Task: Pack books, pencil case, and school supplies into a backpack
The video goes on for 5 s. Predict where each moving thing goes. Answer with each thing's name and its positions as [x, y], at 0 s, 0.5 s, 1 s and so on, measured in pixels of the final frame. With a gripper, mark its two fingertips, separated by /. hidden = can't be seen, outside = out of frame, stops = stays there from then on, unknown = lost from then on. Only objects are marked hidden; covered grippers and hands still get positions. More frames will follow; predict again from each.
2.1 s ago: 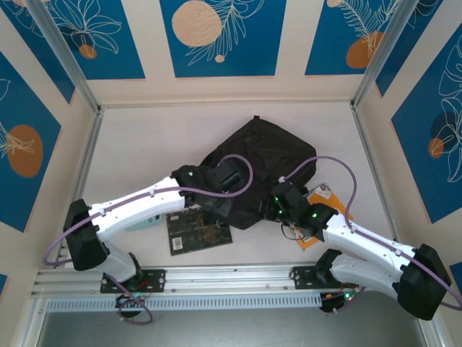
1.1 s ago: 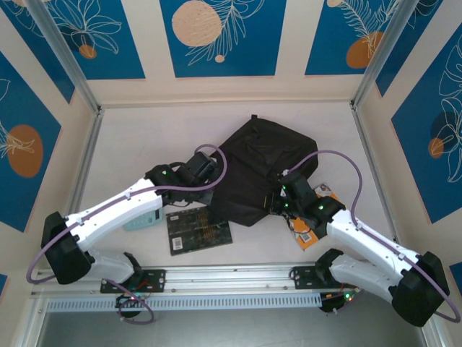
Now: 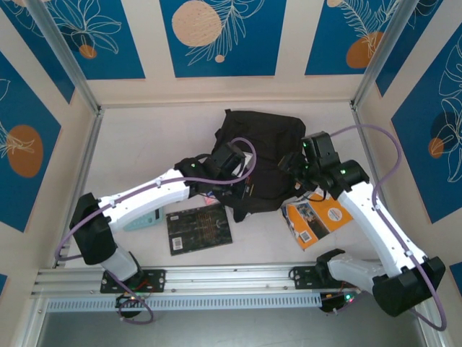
black backpack: [259, 161] [260, 164] [259, 165] [259, 165] [258, 166] [258, 167] [257, 170] stops
robot's left gripper: [239, 178]/[239, 178] [238, 183]/[238, 183] [224, 182]/[224, 182] [217, 178]/[225, 179] [230, 184]/[246, 193] [242, 199]/[242, 199] [220, 195]/[228, 199] [219, 182]/[235, 188] [230, 192]/[244, 201] [233, 206]/[233, 206] [226, 189]/[226, 189]
robot's right gripper: [292, 160]/[305, 171] [285, 191]/[295, 205] [294, 199]/[294, 200] [288, 197]/[289, 198] [283, 196]/[284, 197] [283, 198]/[284, 198] [276, 208]/[277, 208] [268, 213]/[269, 213] [270, 211]/[271, 212] [273, 211]/[274, 211] [277, 209]/[278, 209]

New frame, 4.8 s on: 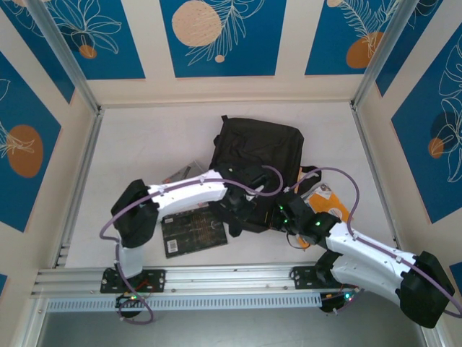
robot's left gripper: [233, 201]/[233, 201] [217, 187]/[217, 187] [216, 186]/[216, 186] [210, 187]/[210, 187] [208, 187]/[208, 187] [208, 187]/[208, 187] [206, 187]/[206, 187] [181, 181]/[202, 180] [192, 187]/[208, 184] [205, 188]/[213, 186] [212, 187]/[212, 187]
robot's right gripper: [274, 211]/[275, 211] [279, 206]/[280, 207] [275, 206]/[277, 207] [271, 194]/[272, 194] [246, 182]/[246, 183] [227, 185]/[227, 185] [227, 191]/[227, 191] stops

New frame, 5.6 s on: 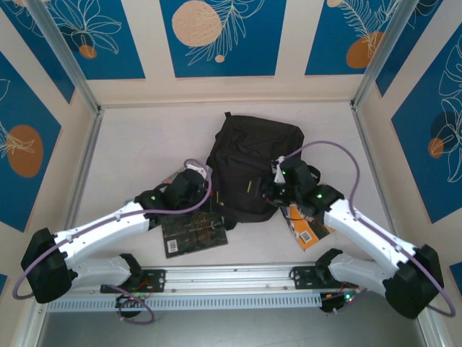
black backpack: [253, 166] [253, 166] [253, 166] [253, 166] [255, 166] [257, 166] [260, 163] [258, 157] stops
robot's left gripper: [202, 184]/[202, 184] [203, 182]/[203, 182] [203, 182]/[203, 182] [203, 182]/[203, 182] [198, 180]/[198, 180] [200, 175]/[200, 175] [199, 171]/[199, 171] [206, 168]/[206, 168] [228, 171]/[228, 171] [233, 169]/[233, 169] [233, 169]/[233, 169]
robot's right gripper: [255, 182]/[264, 186] [270, 195]/[284, 206] [278, 186]/[291, 197] [271, 194]/[286, 210] [275, 200]/[276, 200] [278, 199]/[279, 199] [284, 196]/[284, 196] [289, 184]/[290, 185] [292, 157]/[305, 162] [294, 161]/[307, 172] [271, 175]/[279, 187]

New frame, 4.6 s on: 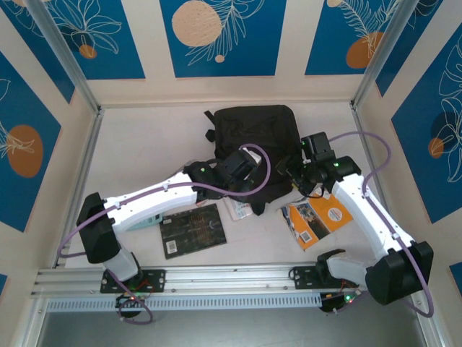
robot's left gripper: [233, 169]/[233, 169] [233, 169]/[233, 169] [224, 168]/[224, 168] [219, 166]/[219, 166] [214, 165]/[214, 165] [208, 161]/[208, 161] [202, 155]/[202, 155] [201, 149]/[201, 149] [196, 148]/[196, 148] [208, 154]/[208, 154] [219, 160]/[219, 160]
robot's right gripper: [287, 166]/[300, 179] [272, 179]/[278, 188] [277, 187]/[278, 188] [278, 188]/[278, 189] [281, 189]/[281, 189] [284, 185]/[285, 186] [289, 182]/[290, 182] [289, 178]/[290, 179] [290, 174]/[302, 183] [273, 170]/[286, 185] [272, 181]/[282, 196]

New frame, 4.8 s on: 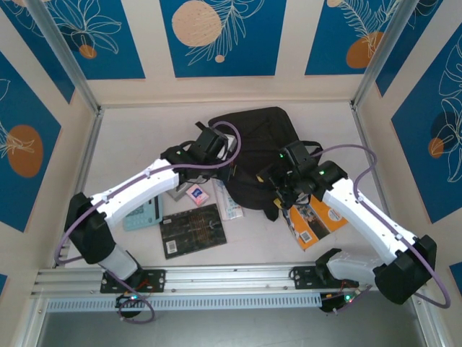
black backpack: [257, 157] [256, 157] [256, 158] [257, 157] [250, 150] [236, 154] [221, 159] [213, 161] [212, 160] [212, 159] [213, 154]
robot's left gripper: [219, 160]/[219, 160] [214, 159]/[214, 159] [209, 153]/[209, 153] [202, 142]/[202, 142] [190, 131]/[190, 131] [161, 115]/[161, 115] [144, 146]/[153, 145] [166, 139]/[187, 144] [192, 135]/[210, 147] [203, 141]/[207, 144] [195, 129]/[195, 129]
robot's right gripper: [268, 174]/[281, 194] [281, 191]/[282, 192] [280, 187]/[281, 188] [281, 186]/[282, 187] [270, 167]/[270, 167] [250, 136]/[251, 136] [242, 165]/[247, 166] [264, 159]/[280, 164] [273, 164]/[290, 171] [275, 165]/[286, 170] [265, 159]/[276, 165]

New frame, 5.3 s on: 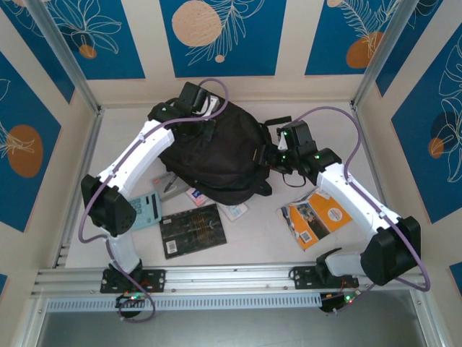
robot's left gripper: [194, 124]/[194, 124] [195, 125]/[195, 125] [192, 128]/[210, 129] [208, 142]/[226, 146] [208, 152]/[227, 154] [220, 154]/[238, 155] [231, 158]/[232, 158] [221, 145]/[221, 145] [209, 142]/[222, 143] [205, 138]/[223, 138] [218, 138]/[218, 138]
robot's right gripper: [264, 151]/[275, 156] [268, 157]/[273, 160] [250, 145]/[255, 150] [249, 148]/[249, 149] [250, 148]/[250, 148] [250, 146]/[250, 146] [250, 146]/[250, 147] [269, 143]/[269, 143] [241, 153]/[242, 153] [236, 149]/[236, 149] [238, 149]/[241, 152]

